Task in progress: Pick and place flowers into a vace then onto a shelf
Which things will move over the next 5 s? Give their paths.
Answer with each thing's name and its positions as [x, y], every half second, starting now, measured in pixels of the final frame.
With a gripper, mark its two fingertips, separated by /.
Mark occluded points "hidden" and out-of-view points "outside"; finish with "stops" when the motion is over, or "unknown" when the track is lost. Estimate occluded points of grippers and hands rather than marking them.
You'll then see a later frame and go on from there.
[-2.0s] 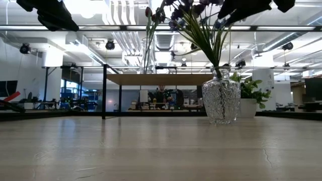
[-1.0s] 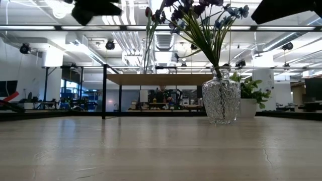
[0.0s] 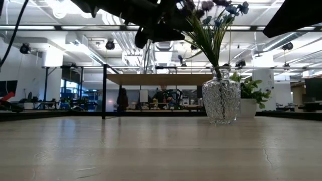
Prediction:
robot's left gripper: [182, 37]/[189, 31] [194, 36]/[201, 30] [171, 34]/[176, 29] [130, 25]/[132, 18] [103, 1]/outside [109, 9]/outside [117, 16]/[116, 5] [116, 16]/[115, 6] [116, 16]/[115, 6] [114, 18]/[113, 9] [113, 19]/[112, 9]
robot's right gripper: [264, 34]/[266, 36] [265, 36]/[267, 37] [266, 50]/[269, 52] [255, 58]/[263, 65] [236, 68]/[250, 75] [233, 74]/[248, 77] [229, 75]/[246, 78] [218, 70]/[235, 74] [213, 72]/[230, 75] [209, 76]/[226, 79] [211, 78]/[223, 79]

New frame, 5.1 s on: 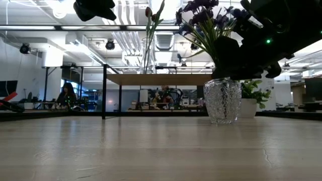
cut glass vase: [222, 96] [223, 95] [222, 93] [221, 88] [217, 72] [212, 59] [206, 52] [199, 50] [194, 53] [190, 54] [191, 57]
purple flower bouquet: [214, 39] [209, 40] [210, 38] [210, 34] [207, 18] [205, 8] [203, 5] [199, 8] [194, 14] [190, 16] [191, 21]
robot's left gripper: [113, 19]/[112, 9] [113, 19]/[112, 9] [113, 20]/[111, 10] [112, 21]/[111, 12] [110, 24]/[108, 15] [109, 28]/[108, 21] [103, 35]/[102, 29] [93, 36]/[91, 29] [91, 35]/[88, 28] stops
robot's right gripper: [212, 78]/[223, 79] [213, 78]/[222, 79] [213, 76]/[222, 77] [212, 71]/[221, 72] [210, 57]/[219, 59] [206, 43]/[215, 45] [198, 36]/[207, 38] [194, 36]/[203, 38] [188, 42]/[196, 44] [184, 41]/[192, 42] [185, 45]/[193, 46]

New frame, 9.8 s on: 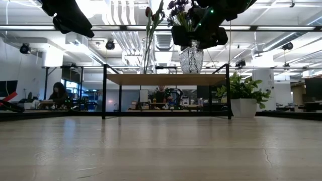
robot's left gripper: [92, 35]/[90, 29] [92, 35]/[90, 29] [92, 35]/[90, 29] [92, 35]/[90, 29] [92, 35]/[90, 29] [92, 35]/[90, 29] [93, 35]/[91, 28] [100, 25]/[99, 16] outside outside outside
robot's right gripper: [182, 50]/[197, 49] [182, 50]/[197, 49] [183, 50]/[197, 49] [182, 49]/[197, 48] [187, 46]/[201, 45] [190, 42]/[204, 41] [205, 31]/[219, 32] [215, 3]/[227, 11] outside outside outside

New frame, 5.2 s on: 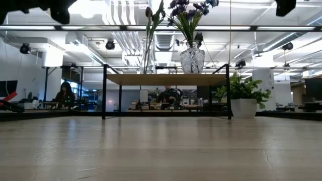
robot's left gripper: outside outside outside [69, 9]/outside [75, 16]/[67, 9] [74, 30]/[63, 23] [75, 50]/[65, 46] stops
robot's right gripper: outside outside outside/[259, 3] [269, 2]/[253, 20] [263, 18]/[250, 34] [261, 21]/[249, 37] [260, 36]/[249, 47] stops

